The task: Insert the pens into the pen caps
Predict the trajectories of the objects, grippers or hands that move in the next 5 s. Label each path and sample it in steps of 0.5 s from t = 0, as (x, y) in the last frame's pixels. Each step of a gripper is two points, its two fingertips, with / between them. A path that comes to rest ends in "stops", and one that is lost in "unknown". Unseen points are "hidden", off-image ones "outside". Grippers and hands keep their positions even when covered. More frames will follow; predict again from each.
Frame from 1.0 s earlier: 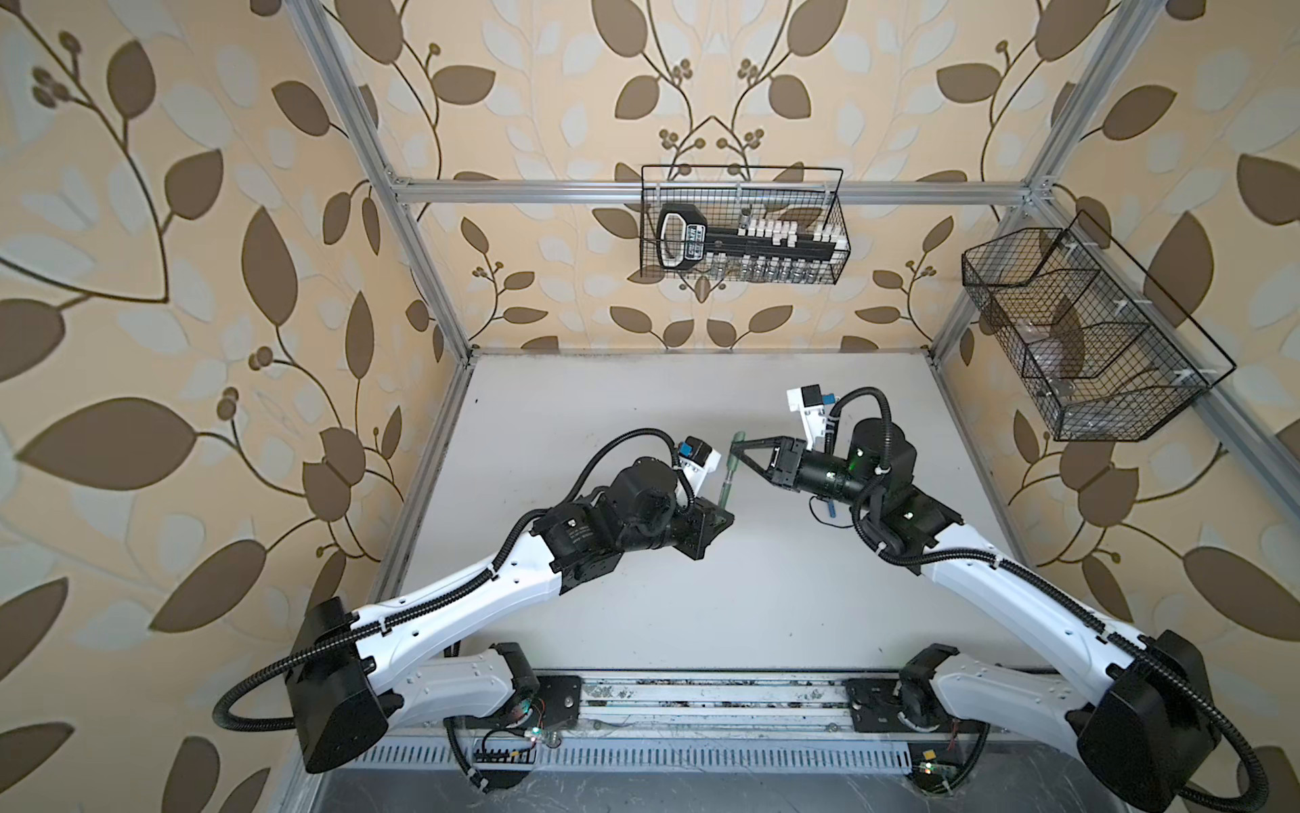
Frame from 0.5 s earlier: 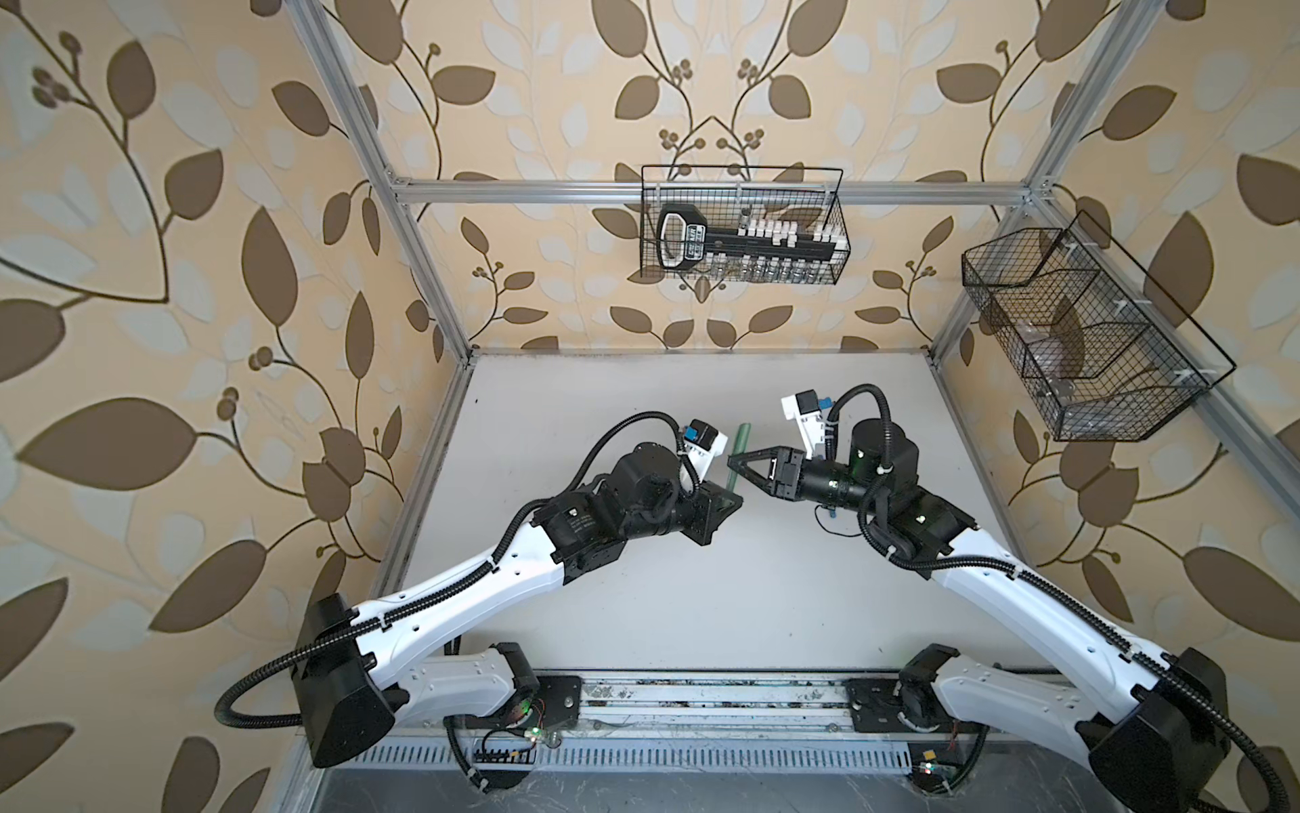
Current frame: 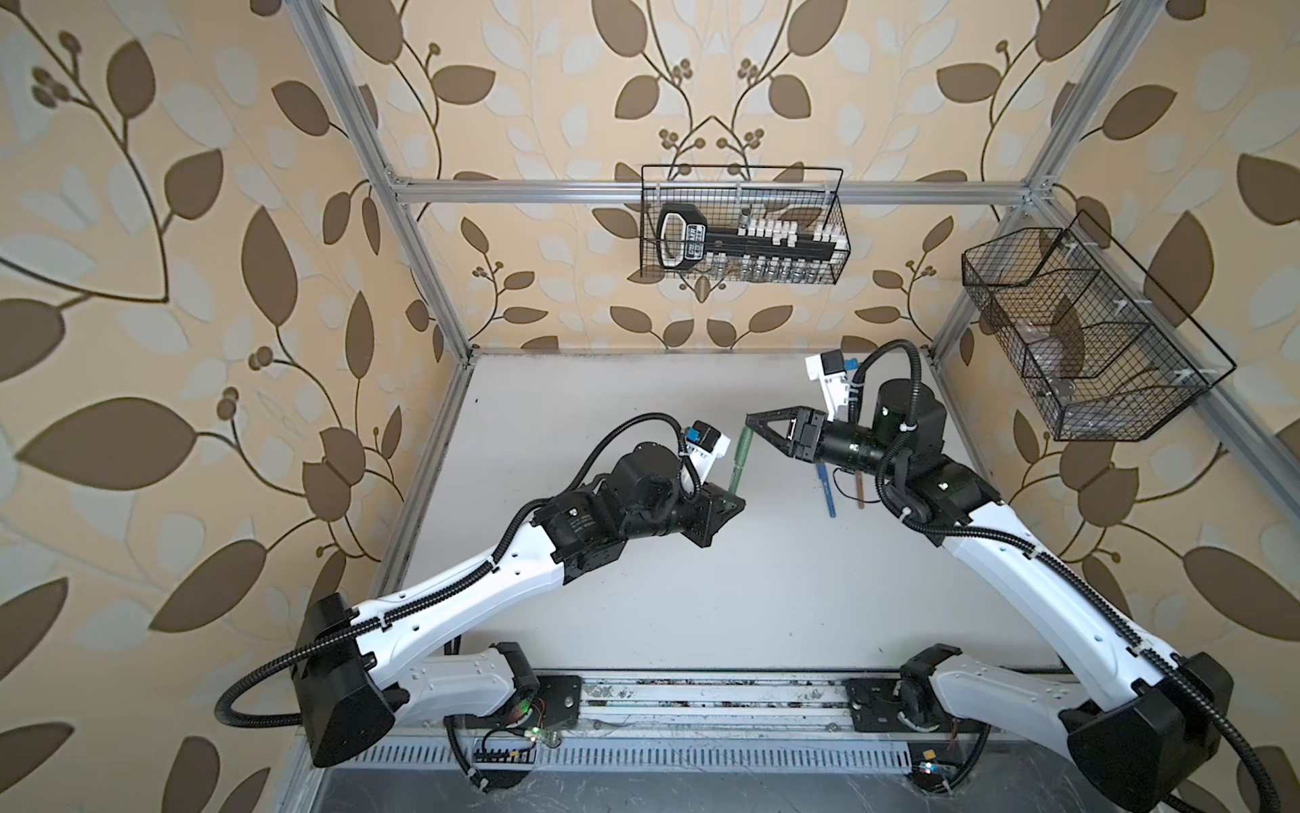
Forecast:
green pen: (735, 478) (735, 478) (733, 480) (732, 478) (734, 475) (741, 482) (758, 491) (788, 506) (776, 510) stops
green pen cap: (745, 437) (743, 441) (743, 449) (742, 456) (746, 453) (752, 451) (762, 458) (786, 482) (768, 484) stops
robot's left gripper: (738, 501)/(742, 503) (738, 501)/(742, 504) (734, 493)/(738, 496) (731, 493)/(735, 495) (727, 499)/(731, 501) (727, 459)/(737, 464) (635, 445)/(683, 446) (505, 503)/(561, 485) (489, 507)/(541, 484) (472, 503)/(523, 483) (488, 491)/(536, 475)
robot's right gripper: (748, 420)/(758, 422) (734, 430)/(740, 431) (734, 432)/(736, 433) (737, 443)/(739, 444) (738, 454)/(740, 456) (745, 428)/(747, 428) (758, 434)/(762, 435) (779, 472)/(783, 472) (777, 463)/(792, 464) (836, 450)/(865, 451) (861, 475)/(897, 479)

